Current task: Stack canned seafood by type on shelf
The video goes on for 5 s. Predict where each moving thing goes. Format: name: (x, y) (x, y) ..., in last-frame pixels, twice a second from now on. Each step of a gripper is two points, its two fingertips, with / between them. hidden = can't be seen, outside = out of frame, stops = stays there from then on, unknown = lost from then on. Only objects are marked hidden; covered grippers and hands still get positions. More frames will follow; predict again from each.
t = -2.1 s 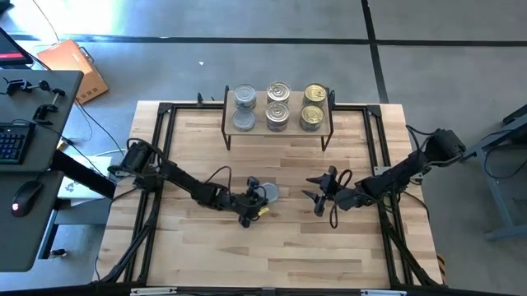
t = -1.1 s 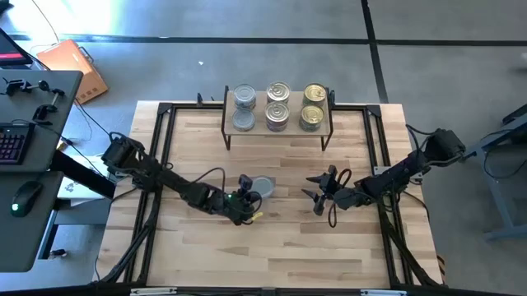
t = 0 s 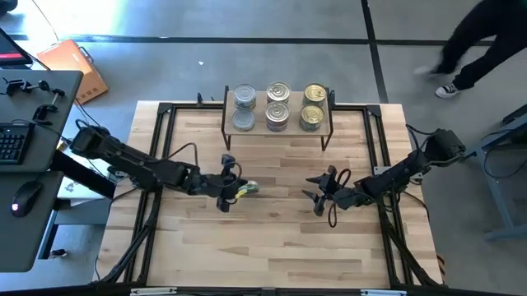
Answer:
short silver seafood can: (248, 187) (252, 187) (259, 186) (257, 187) (251, 172) (245, 128) (244, 119) stops
robot's left gripper: (248, 180)/(248, 180) (253, 179)/(252, 191) (263, 175)/(262, 192) (263, 186)/(262, 195) (257, 171)/(257, 178) (250, 122)/(250, 128) (247, 111)/(248, 120) (248, 116)/(249, 127) (249, 111)/(250, 127) (240, 113)/(242, 128) (237, 143)/(239, 152)
robot's right gripper: (301, 190)/(305, 180) (301, 192)/(305, 182) (301, 192)/(305, 182) (301, 191)/(305, 182) (301, 192)/(305, 182) (301, 191)/(305, 181) (301, 191)/(305, 181) (301, 191)/(305, 181) (301, 191)/(305, 181) (301, 191)/(305, 181) (304, 203)/(304, 192)

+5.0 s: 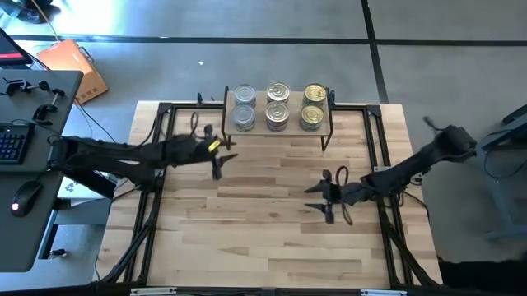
robot's left gripper: (237, 143)/(239, 152) (220, 150)/(222, 155) (208, 150)/(209, 155) (208, 158)/(208, 163) (207, 167)/(207, 172) (207, 167)/(207, 172) (210, 169)/(210, 174) stops
robot's right gripper: (304, 203)/(304, 192) (319, 190)/(317, 184) (323, 185)/(321, 181) (321, 179)/(321, 175) (325, 189)/(324, 185) (331, 171)/(330, 167) stops

